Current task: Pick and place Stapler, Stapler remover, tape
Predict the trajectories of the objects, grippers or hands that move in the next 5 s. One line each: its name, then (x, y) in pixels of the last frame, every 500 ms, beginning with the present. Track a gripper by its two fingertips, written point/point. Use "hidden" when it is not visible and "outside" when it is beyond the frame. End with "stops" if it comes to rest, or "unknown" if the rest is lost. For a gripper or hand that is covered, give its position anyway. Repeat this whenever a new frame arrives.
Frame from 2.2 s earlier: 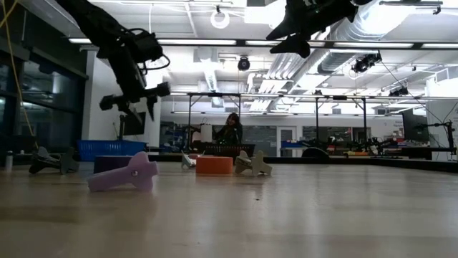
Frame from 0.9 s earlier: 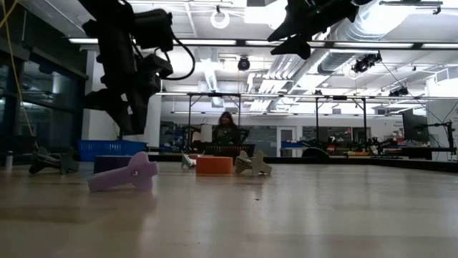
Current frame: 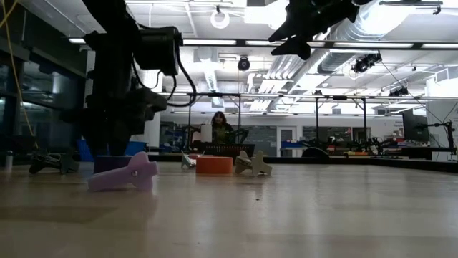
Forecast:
purple tape roll: (114, 165) (112, 164) (157, 140) (200, 115) (208, 109) (209, 123) (213, 124) (212, 129) (212, 134) hidden hidden
robot's left gripper: (102, 163)/(117, 161) (104, 168)/(108, 168) (144, 152)/(148, 151) (192, 123)/(195, 122) (200, 115)/(203, 115) (201, 127)/(203, 127) (206, 128)/(208, 128) (199, 131)/(201, 132) (202, 131)/(204, 131) (202, 141)/(204, 142) (203, 141)/(212, 141)
robot's right gripper: (269, 41)/(271, 53) (270, 42)/(272, 54) (272, 45)/(274, 57) (272, 45)/(274, 57) (272, 48)/(275, 59) (273, 54)/(278, 63) (275, 58)/(281, 65) stops

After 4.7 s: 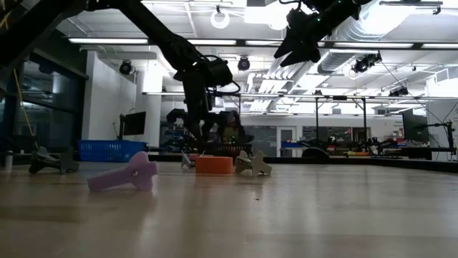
robot's left gripper: (201, 141)/(206, 142) (210, 139)/(220, 139) (204, 142)/(214, 142) (198, 140)/(207, 141) (207, 124)/(216, 125) (215, 127)/(223, 126) (211, 130)/(219, 128) (190, 122)/(198, 123) (153, 107)/(163, 110) (120, 112)/(137, 117) (68, 128)/(96, 134)
robot's right gripper: (275, 58)/(281, 66) (275, 58)/(281, 66) (276, 59)/(282, 67) (277, 60)/(282, 67) (278, 61)/(283, 68) (280, 64)/(285, 70) (283, 67)/(288, 73) (289, 71)/(292, 77) (289, 68)/(291, 75) (293, 71)/(294, 77) (294, 71)/(294, 77)

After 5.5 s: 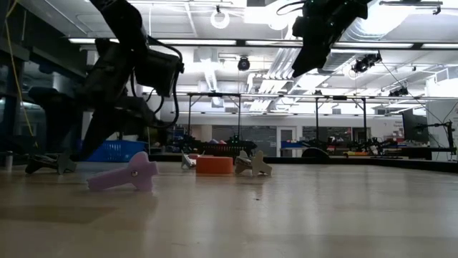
dark grey staple remover: (51, 162) (51, 162) (51, 162) (51, 162) (50, 162) (50, 161) (60, 159) (79, 156) (99, 153) (126, 143) (143, 134)
robot's left gripper: (49, 151)/(81, 155) (53, 154)/(84, 159) (44, 151)/(86, 157) (35, 156)/(74, 162) (29, 152)/(68, 159) (19, 160)/(43, 164) (25, 161)/(39, 164) (46, 161)/(58, 163) (86, 158)/(97, 159) (117, 154)/(128, 155) (139, 143)/(147, 143)

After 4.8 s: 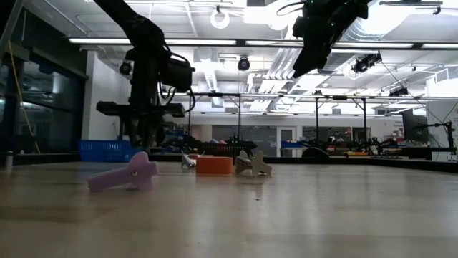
dark grey staple remover: (144, 136) (141, 132) (138, 130) (135, 134) (132, 139) (130, 140) (128, 141) hidden hidden hidden hidden
robot's left gripper: (134, 148)/(143, 148) (138, 137)/(146, 138) (129, 133)/(136, 133) (126, 138)/(132, 136) (133, 145)/(137, 142) (129, 145)/(135, 141) (128, 142)/(133, 139) (123, 143)/(129, 141) (119, 143)/(131, 140) (118, 144)/(133, 139) (128, 133)/(146, 130)

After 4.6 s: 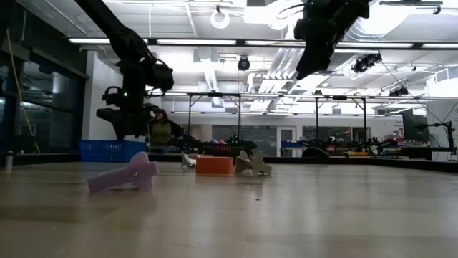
robot's left gripper: (120, 142)/(135, 138) (129, 133)/(148, 130) (138, 133)/(159, 131) (158, 131)/(181, 128) (174, 125)/(198, 121) (178, 142)/(213, 135) (174, 161)/(214, 155) (175, 167)/(213, 164) (174, 169)/(208, 169) (177, 169)/(197, 169) (181, 166)/(197, 166)

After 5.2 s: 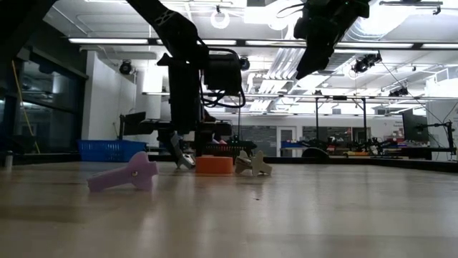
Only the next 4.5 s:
white staple remover: (186, 157) (185, 157) (182, 159) (181, 160) (178, 160) (178, 160) (164, 153) (147, 139) (139, 128) hidden
robot's left gripper: (180, 166)/(197, 166) (179, 165)/(197, 166) (157, 167)/(192, 170) (160, 171)/(195, 172) (167, 172)/(187, 172) (172, 172)/(182, 172) (159, 164)/(169, 165) (140, 146)/(148, 148) (127, 132)/(135, 134) (125, 129)/(132, 131)

